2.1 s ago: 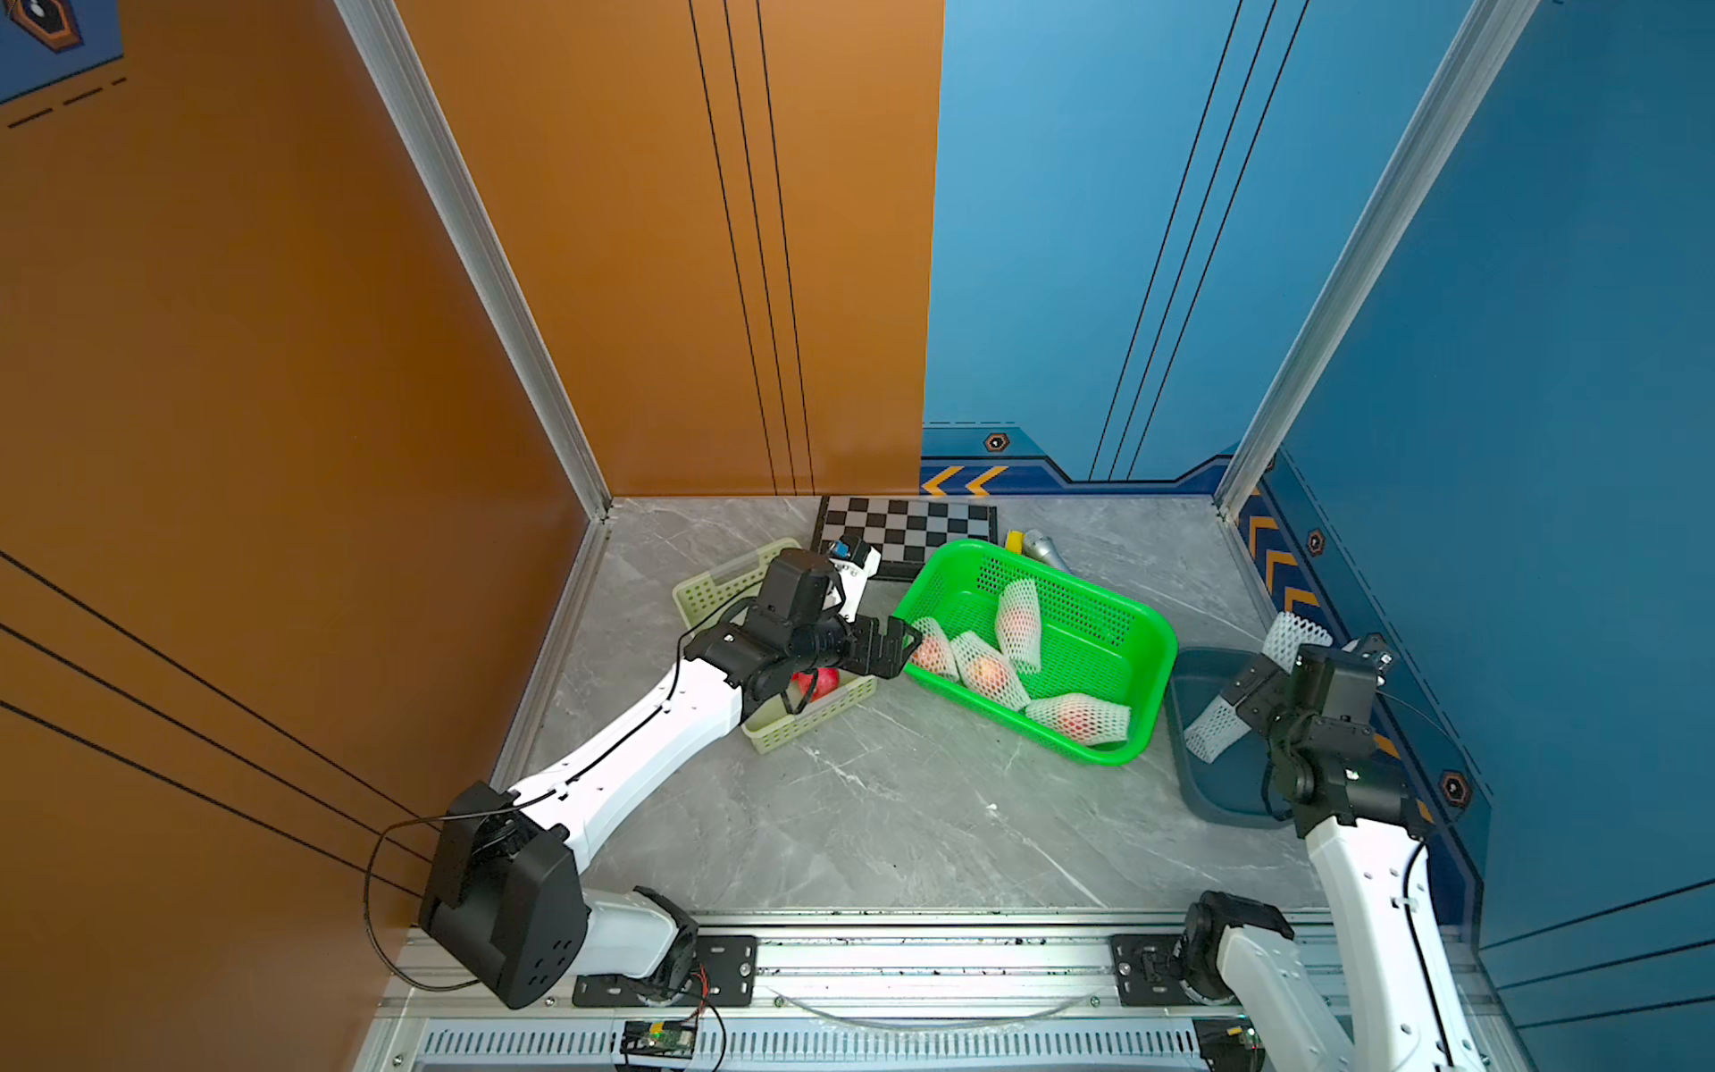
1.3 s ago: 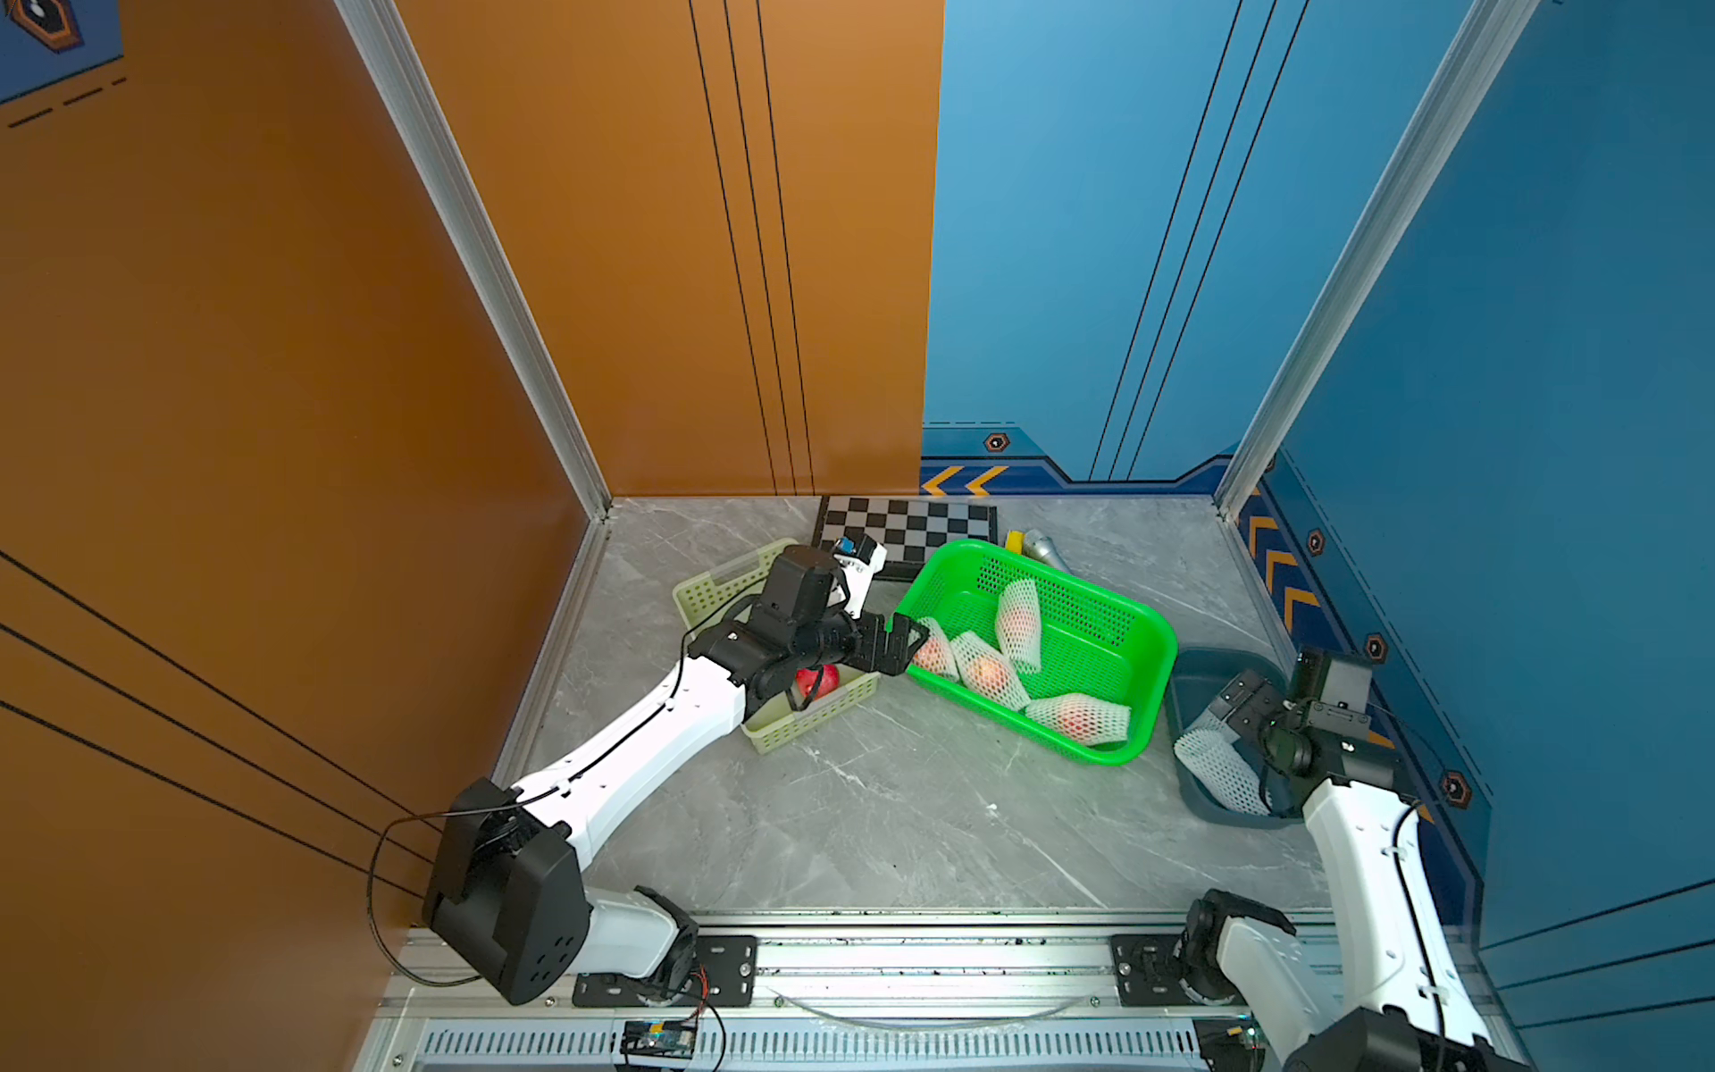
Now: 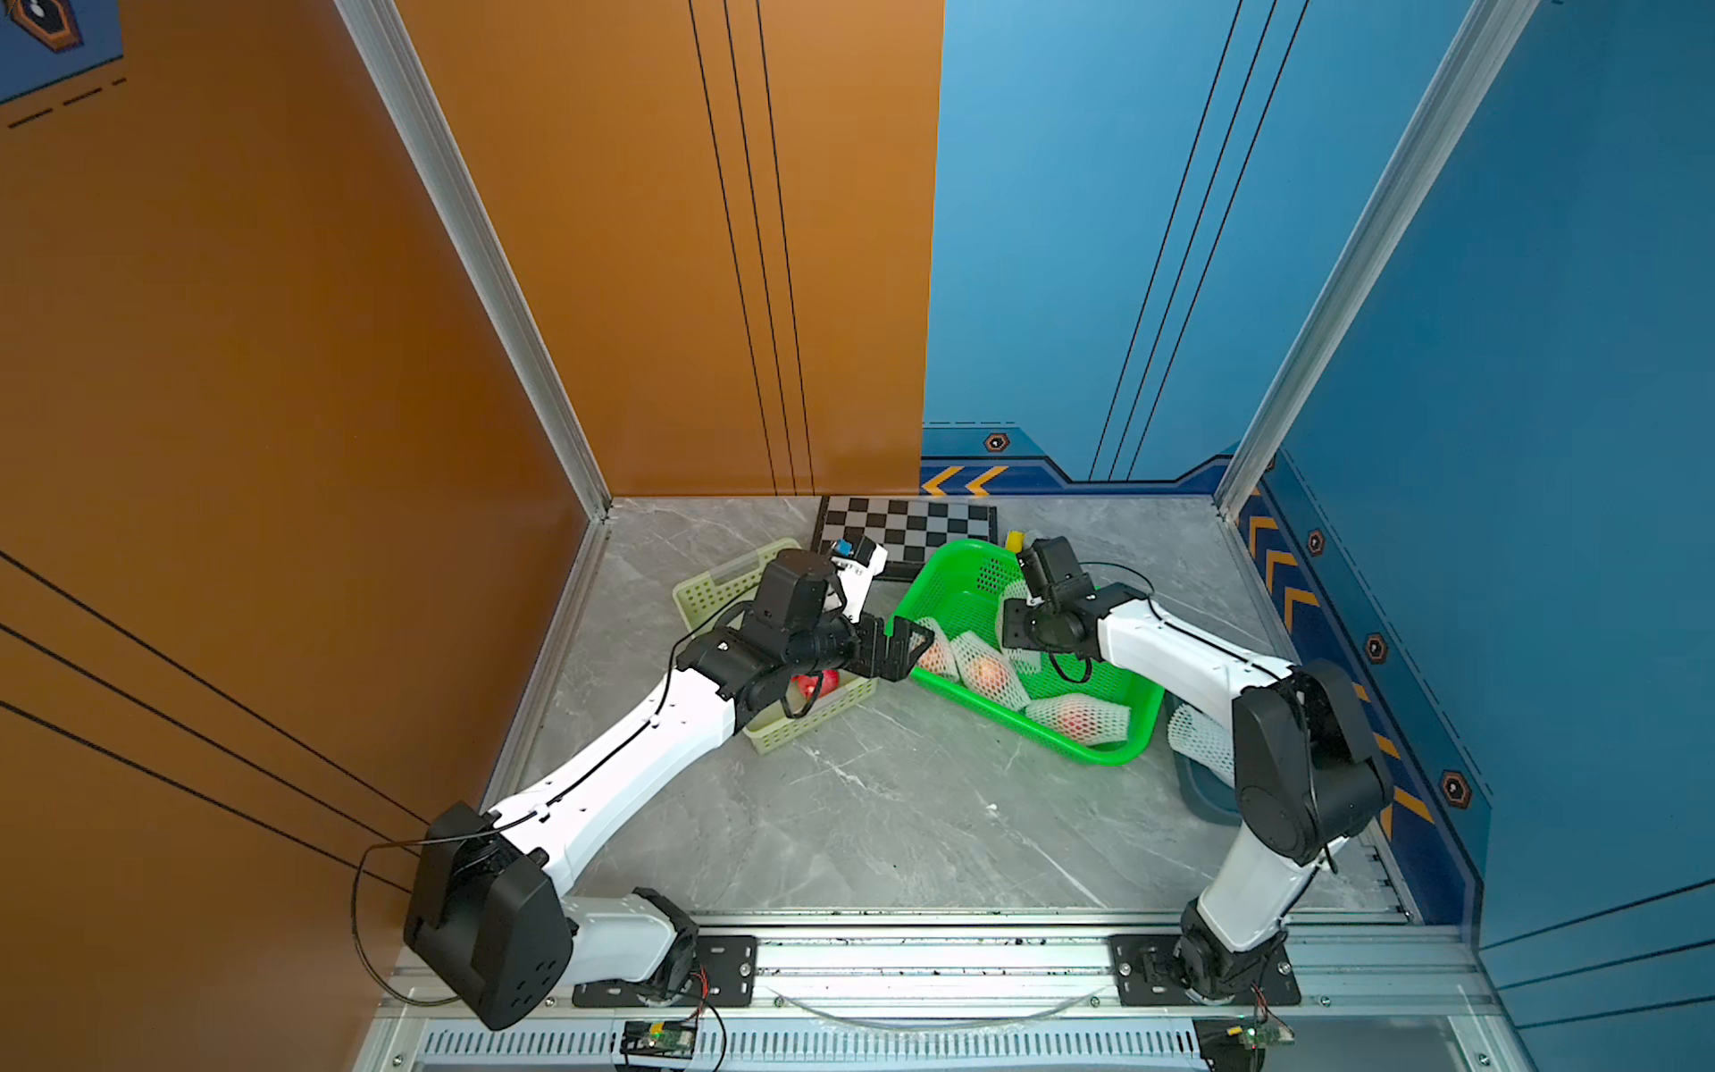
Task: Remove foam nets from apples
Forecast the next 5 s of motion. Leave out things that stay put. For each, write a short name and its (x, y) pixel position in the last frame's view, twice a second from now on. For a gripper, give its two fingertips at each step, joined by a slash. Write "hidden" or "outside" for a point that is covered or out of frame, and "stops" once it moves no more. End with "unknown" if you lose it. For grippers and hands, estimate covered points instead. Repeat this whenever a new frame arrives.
white foam net: (1018, 624) (1017, 623) (1011, 609) (986, 635) (951, 761) (938, 793) (927, 801) (918, 808) stops
red apple: (1018, 630) hidden hidden (988, 645) (957, 772) (943, 801) (934, 809) (926, 816) stops
robot's left gripper: (875, 621)/(932, 638) (866, 622)/(923, 638) (865, 623)/(921, 638) (834, 617)/(894, 628) (802, 641)/(863, 648) (802, 703)/(864, 712) (806, 706)/(866, 713) (809, 704)/(869, 711) (807, 705)/(868, 711) (805, 741)/(864, 744) (816, 767)/(874, 770)
robot's right gripper: (1005, 625)/(1038, 628) (1022, 628)/(1029, 628) (1023, 606)/(1025, 606) (1003, 632)/(1004, 631) (982, 764)/(983, 763) (970, 803)/(971, 801) (937, 833)/(981, 774) (931, 850)/(967, 802) (933, 864)/(964, 821) (944, 860)/(962, 832) (948, 845)/(950, 843)

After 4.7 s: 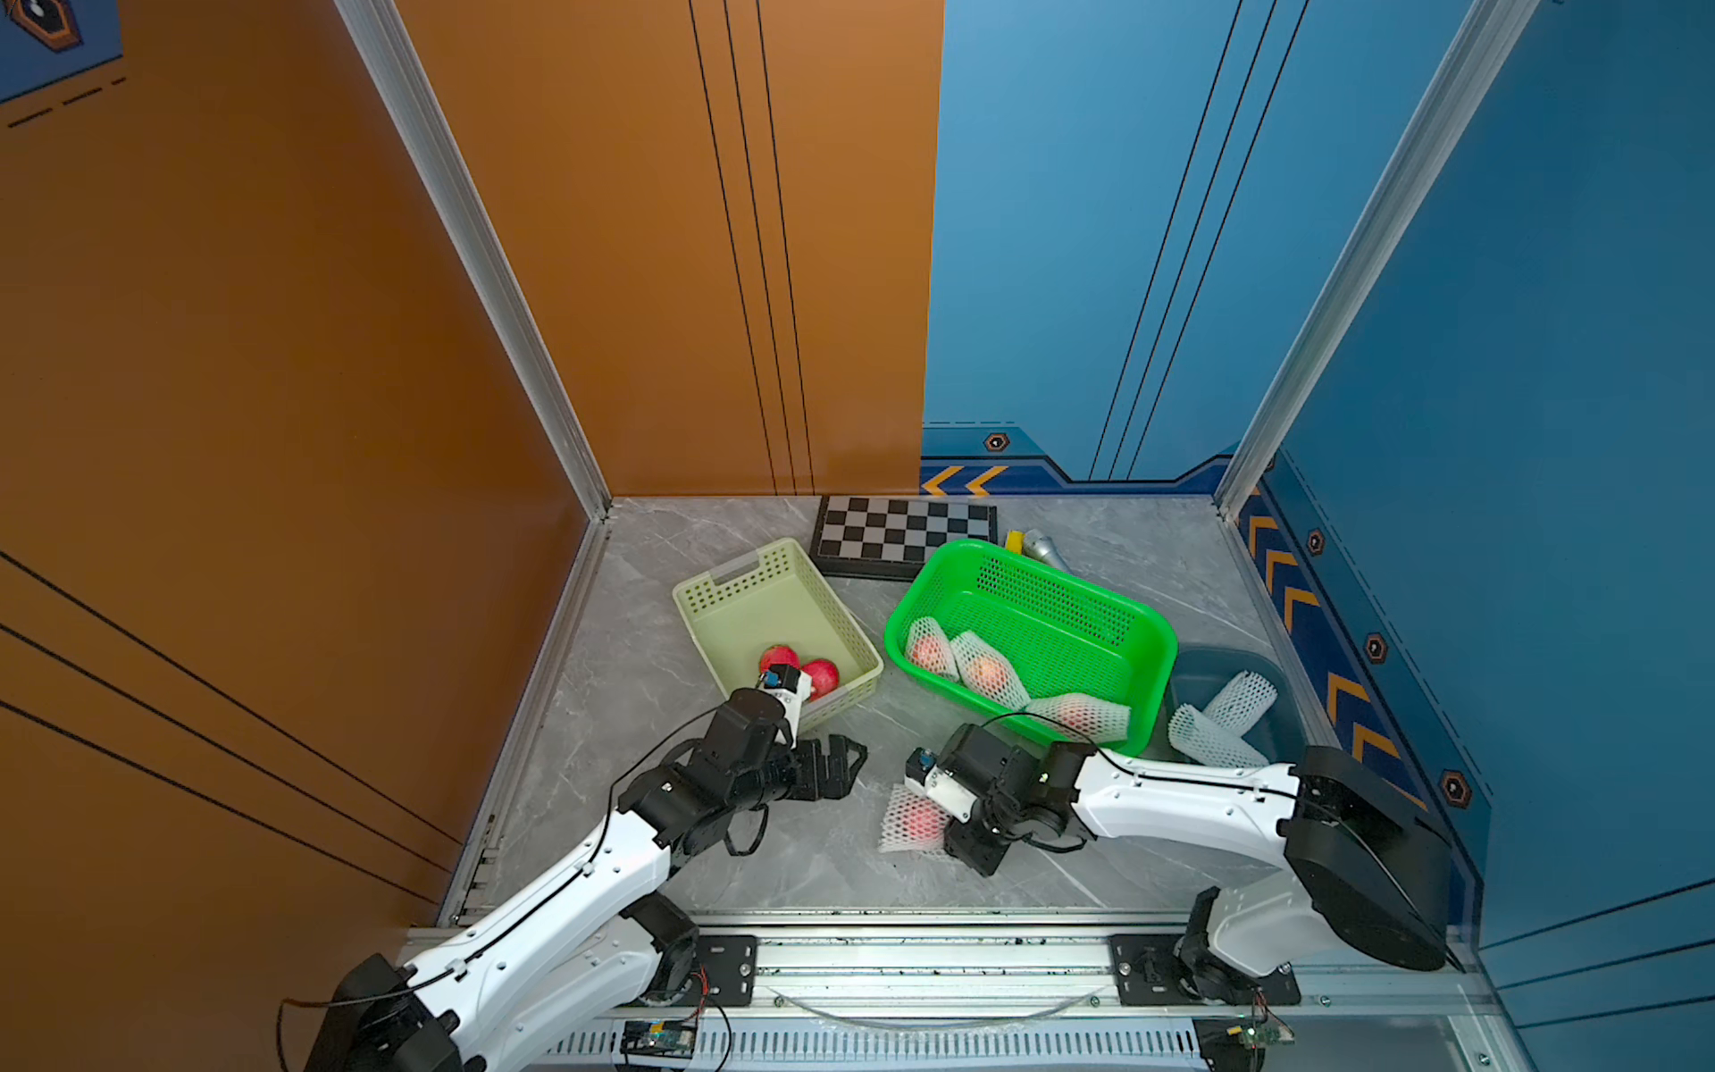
white foam net: (919, 820) (914, 820) (919, 815) (917, 810) (915, 806) (914, 796) (913, 789) (912, 790) (916, 789) stops
red apple: (922, 823) (919, 820) (922, 815) (921, 812) (920, 810) (916, 801) (912, 792) (907, 787) (903, 778) (899, 768) (891, 761)
robot's left gripper: (807, 751)/(865, 754) (822, 771)/(879, 775) (822, 764)/(879, 767) (823, 760)/(879, 763) (810, 756)/(866, 758) (814, 763)/(870, 764) (813, 757)/(869, 759) (818, 761)/(874, 763) (833, 749)/(867, 749) (862, 749)/(889, 750) (885, 760)/(909, 764)
robot's right gripper: (949, 851)/(956, 840) (930, 873)/(959, 830) (932, 839)/(972, 782) (918, 826)/(958, 770) (921, 856)/(953, 804) (918, 844)/(958, 789) (922, 831)/(949, 794) (927, 818)/(936, 806) stops

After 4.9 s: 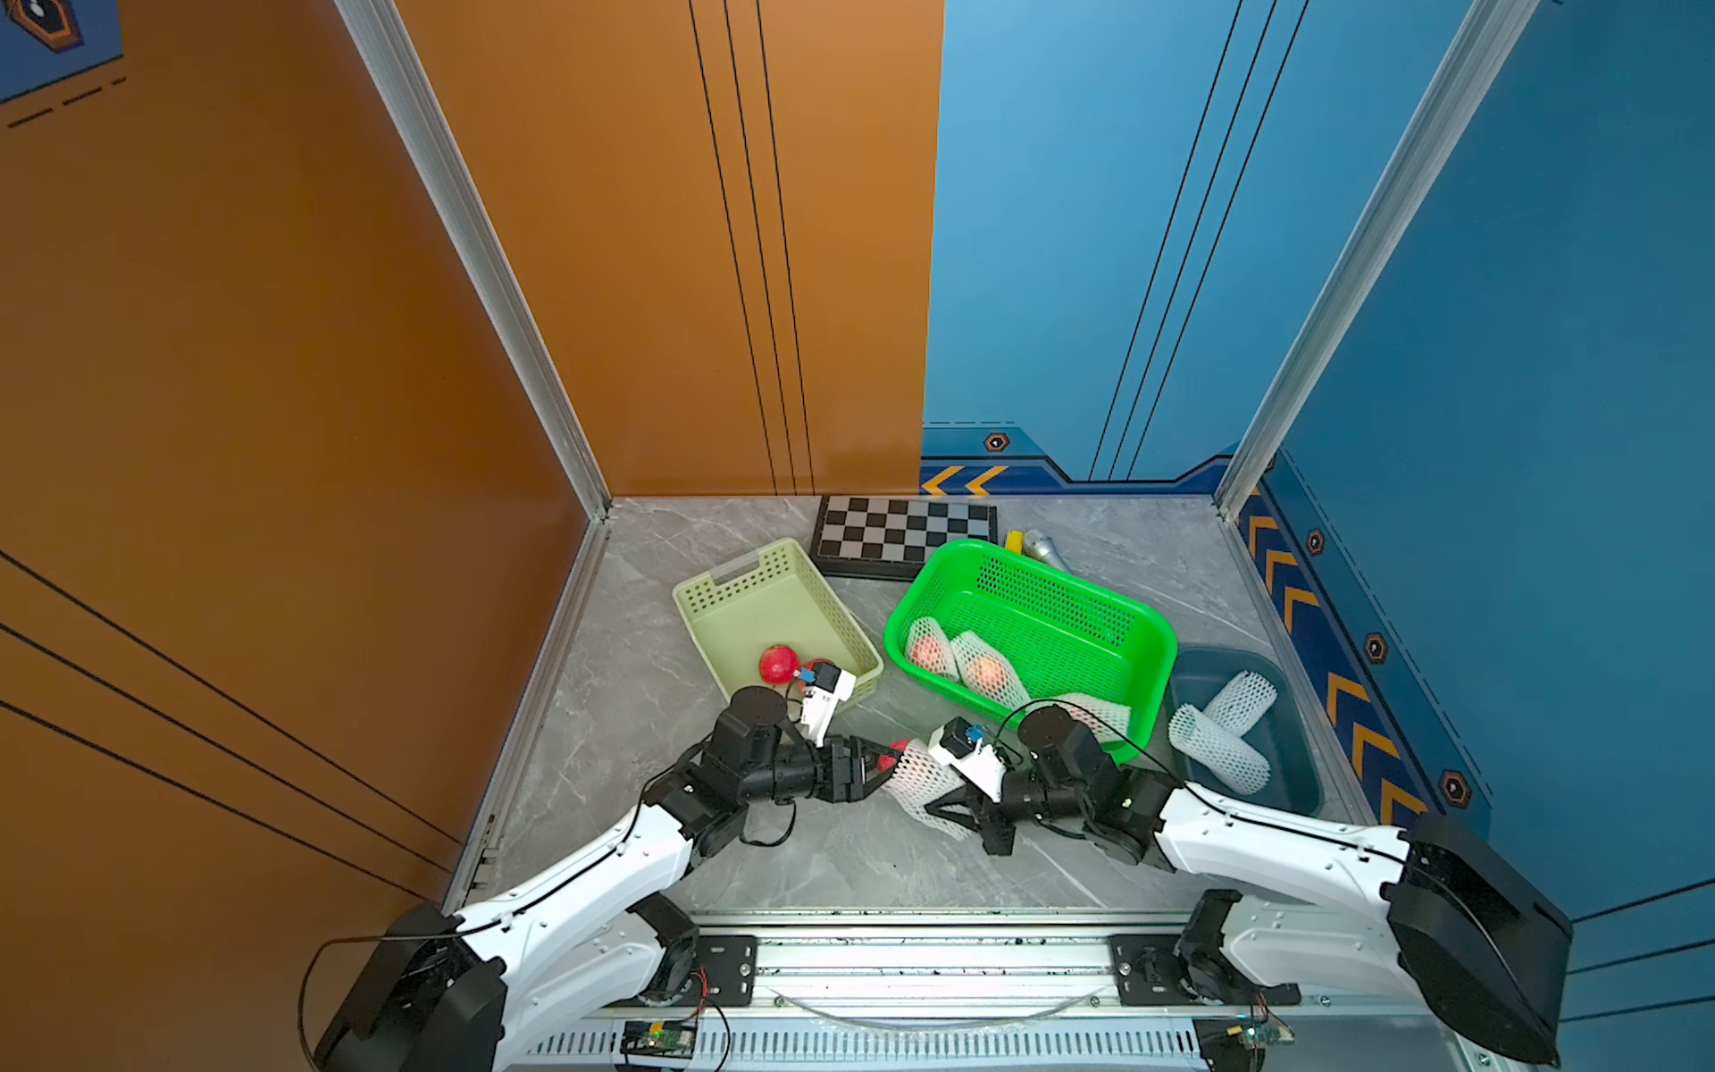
white foam net: (927, 788) (927, 779) (933, 761) (954, 719) (1069, 643) (1251, 645) (1248, 708) (1244, 712) (1245, 710) (1260, 689) (1276, 669)
red apple: (892, 764) (885, 741) (862, 709) (799, 653) (764, 626) (775, 610) (782, 590) (771, 590) stops
robot's left gripper: (884, 758)/(907, 762) (889, 766)/(916, 773) (859, 720)/(882, 723) (787, 666)/(821, 658) (748, 642)/(783, 623) (743, 650)/(790, 621) (742, 649)/(793, 618) (739, 640)/(790, 609) (745, 624)/(794, 593) stops
robot's right gripper: (927, 808)/(928, 806) (923, 793)/(924, 791) (927, 792)/(928, 790) (951, 742)/(952, 740) (1058, 667)/(1060, 667) (1234, 679)/(1236, 680) (1259, 731)/(1271, 739) (1227, 712)/(1298, 761) (1241, 695)/(1320, 743) (1253, 705)/(1308, 768) (1260, 672)/(1317, 735)

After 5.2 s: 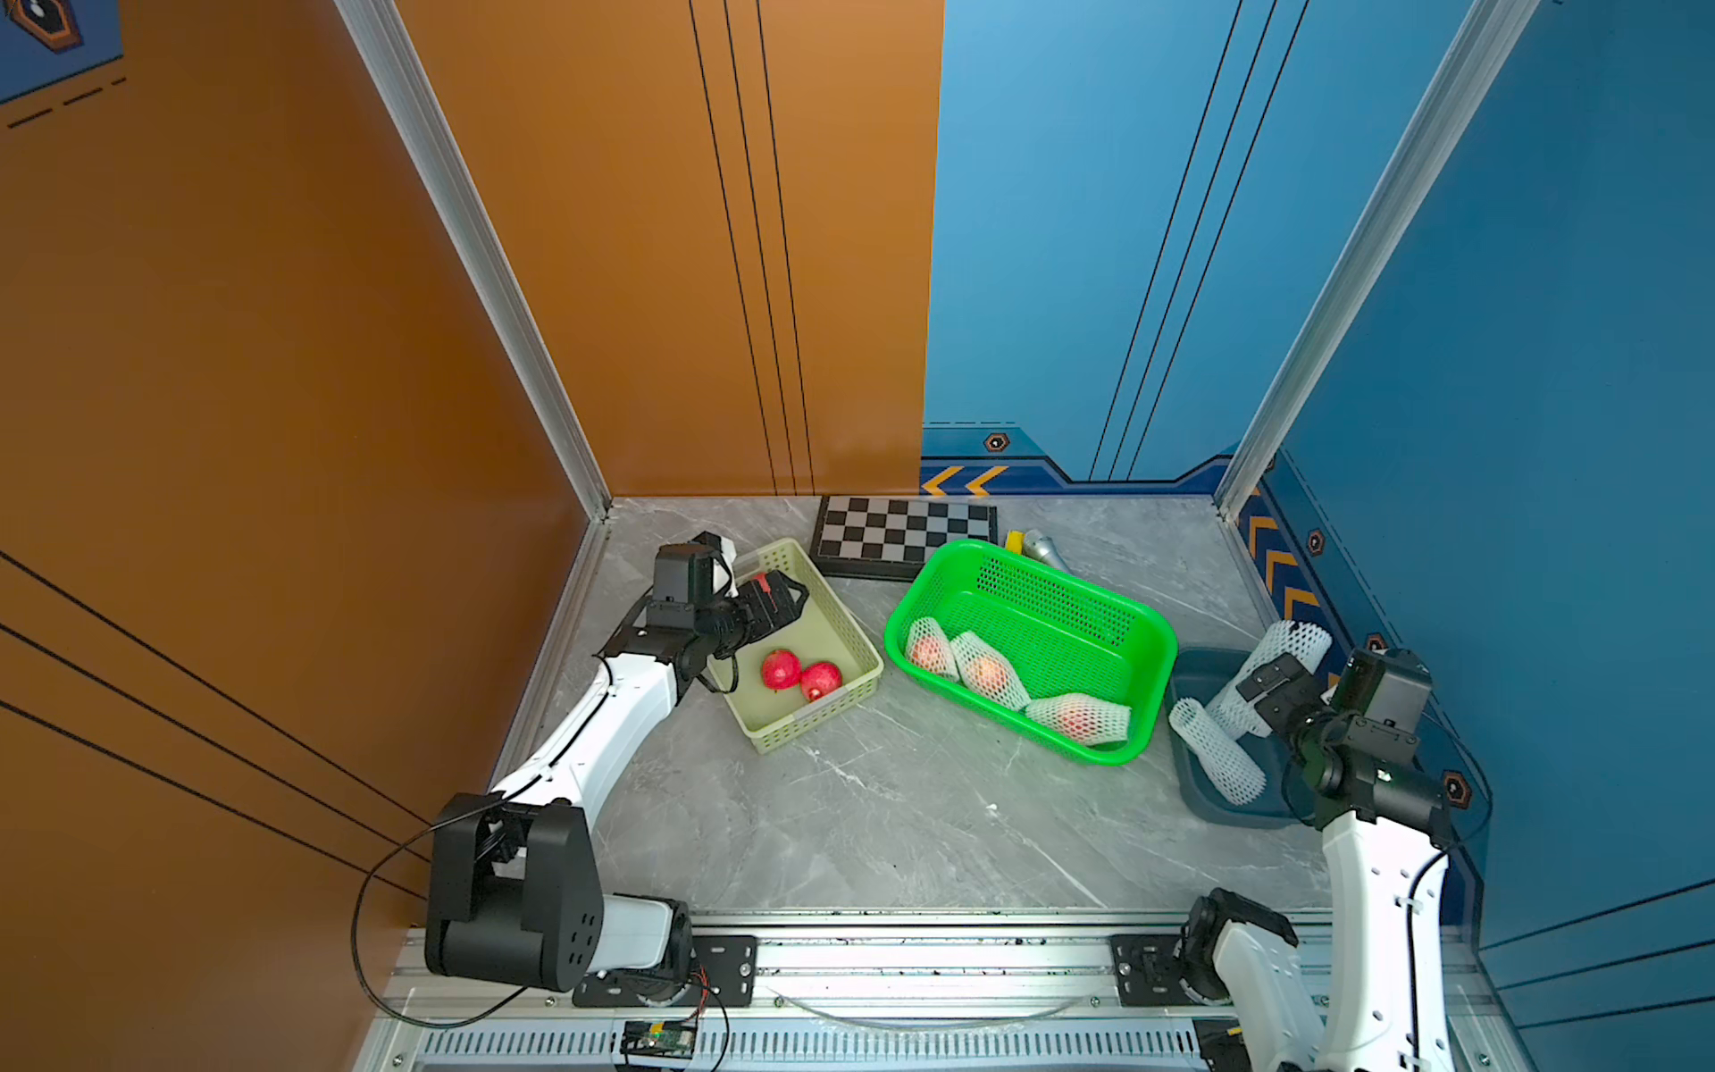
white foam net: (1281, 662) (1136, 649) (1019, 639) (1007, 646) (995, 654) (1008, 665) (1117, 691) (1227, 718) hidden (1270, 624) (1257, 661)
white foam net: (1217, 753) (1217, 753) (1217, 753) (1217, 753) (1217, 753) (1220, 754) (1235, 758) (1251, 763) (1282, 769) stops
robot's left gripper: (758, 619)/(807, 591) (813, 617)/(859, 599) (928, 606)/(956, 606) (980, 621)/(981, 621) (958, 604)/(958, 604) (966, 615)/(968, 616) (920, 587)/(944, 597) (909, 589)/(935, 597) stops
robot's right gripper: (1259, 670)/(1316, 731) (1134, 610)/(1169, 639) (1019, 663)/(1050, 647) (1004, 681)/(1033, 659) (1016, 666)/(1043, 648) (1006, 661)/(1009, 659) (1150, 629)/(1154, 631) (1296, 704)/(1305, 709) (1323, 699)/(1333, 705) (1282, 644)/(1291, 651) (1237, 660)/(1249, 670)

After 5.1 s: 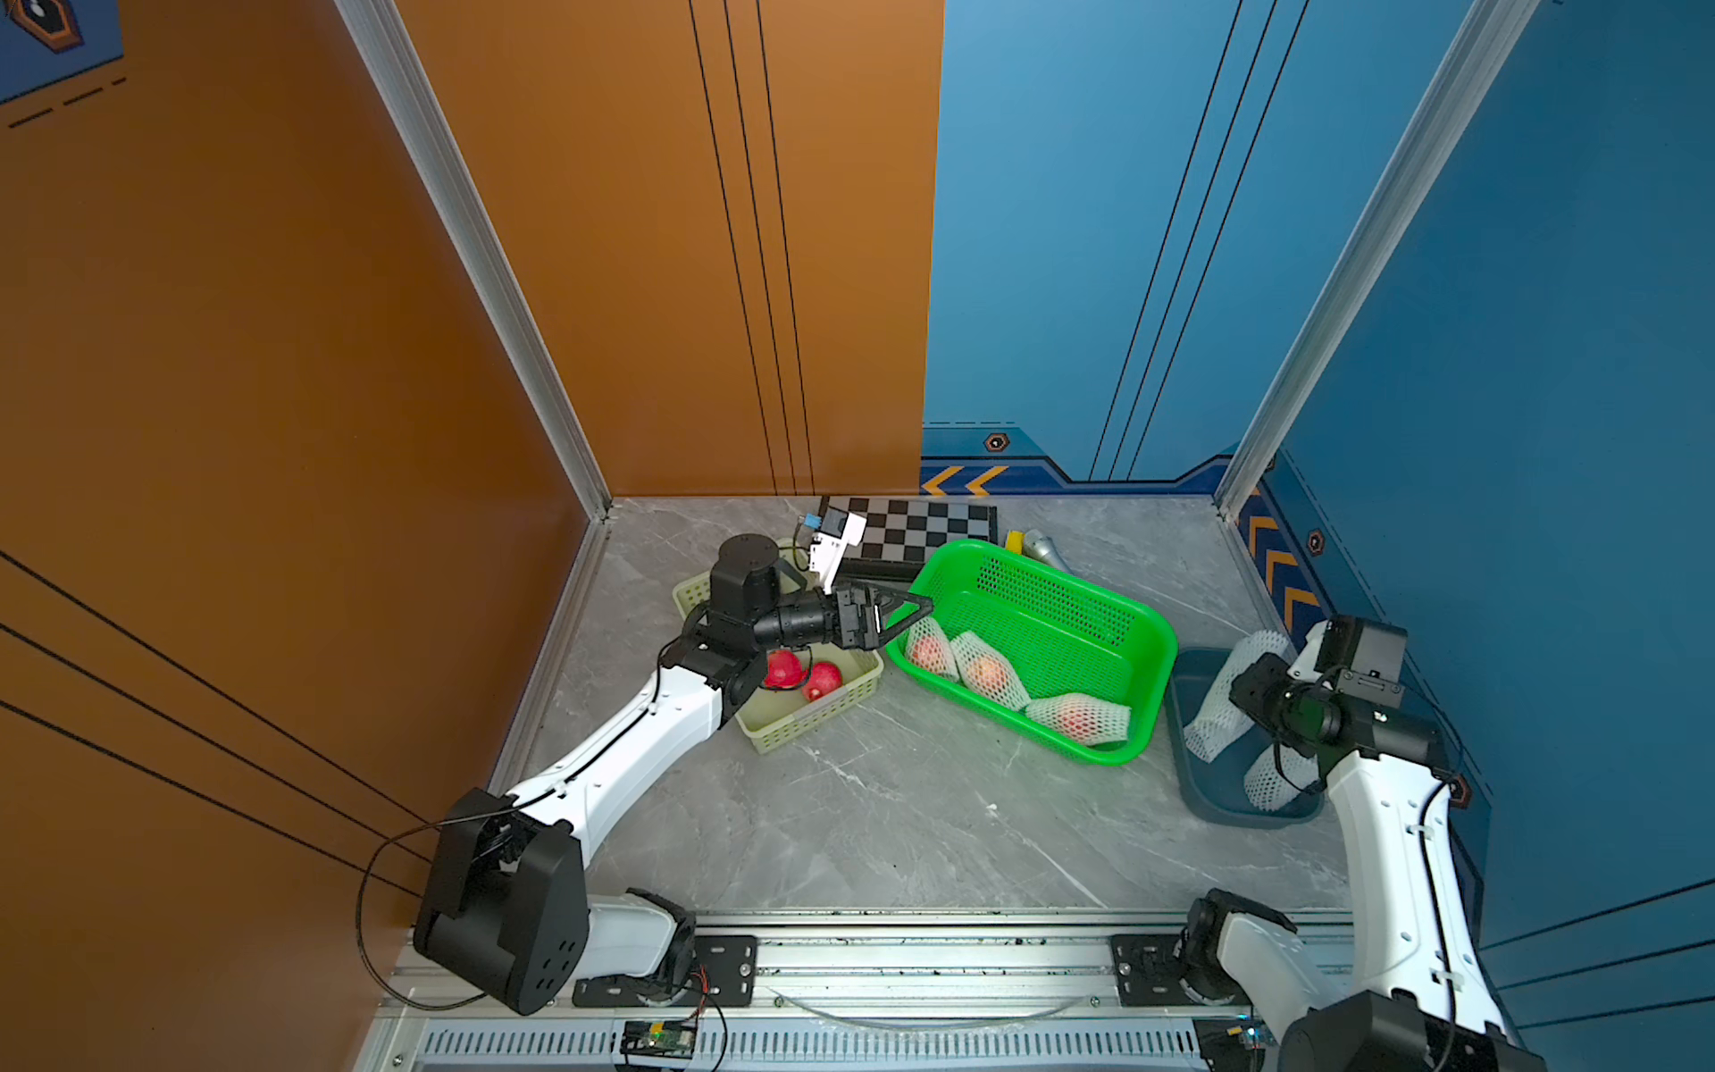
white foam net: (1254, 670) (1246, 662) (1225, 673) (1205, 684) (1214, 665) (1233, 675) (1225, 676) (1224, 690) (1230, 687) (1249, 674) (1255, 671)
white foam net: (1284, 769) (1284, 769) (1273, 767) (1262, 764) (1254, 738) stops
robot's left gripper: (904, 597)/(931, 606) (904, 597)/(931, 606) (904, 598)/(931, 606) (903, 601)/(930, 609) (903, 601)/(930, 609) (911, 605)/(937, 615) (1079, 686)/(1100, 715) (1165, 710)/(1190, 740) (1204, 740)/(1207, 743) (1204, 745)/(1205, 746) (1163, 748)/(1166, 750)
robot's right gripper: (1235, 679)/(1257, 698) (1227, 673)/(1300, 718) (1224, 693)/(1302, 735) (1177, 703)/(1242, 746) (1201, 674)/(1257, 725) (1222, 687)/(1284, 742) (1209, 680)/(1264, 736) (1208, 697)/(1260, 757) (1215, 698)/(1263, 760) (1239, 669)/(1281, 735) (1259, 661)/(1304, 729)

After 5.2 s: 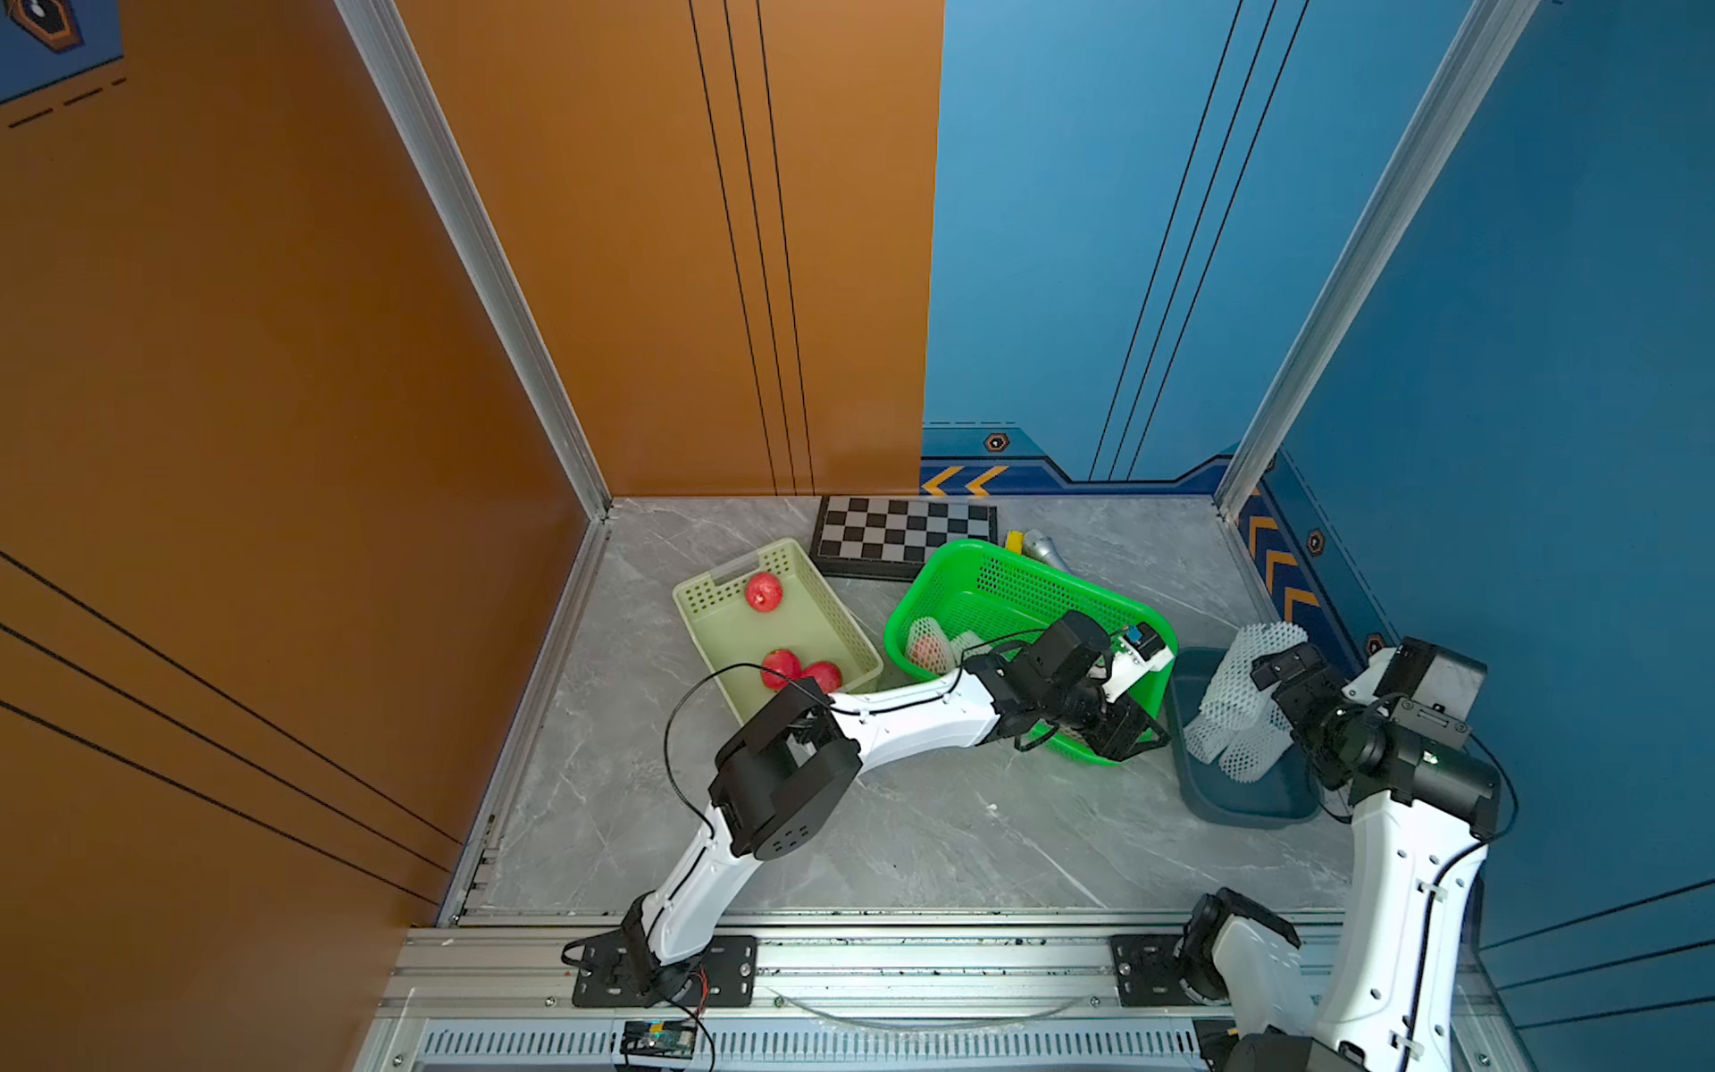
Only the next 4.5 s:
white foam net: (1251, 673) (1215, 691) (1197, 713) (1207, 740) stops
apple in white foam net: (989, 673) (989, 673) (989, 673) (989, 673) (990, 673) (992, 673) (994, 673) (1001, 664) (957, 780) (937, 807)
robot's left gripper: (1144, 714)/(1169, 742) (1146, 698)/(1184, 752) (1188, 693)/(1199, 709) (1133, 690)/(1171, 736) (983, 606)/(1033, 637) (842, 609)/(899, 617) (811, 615)/(870, 620) (797, 616)/(856, 617) (787, 640)/(845, 636) (816, 706)/(876, 711)
robot's right gripper: (1258, 661)/(1303, 729) (1221, 670)/(1270, 732) (1211, 685)/(1264, 744) (1210, 666)/(1268, 719) (1059, 663)/(1117, 678) (974, 649)/(1016, 641) (980, 642)/(981, 642) (1004, 621)/(1005, 620) (945, 768)/(948, 766) (916, 791)/(966, 757)

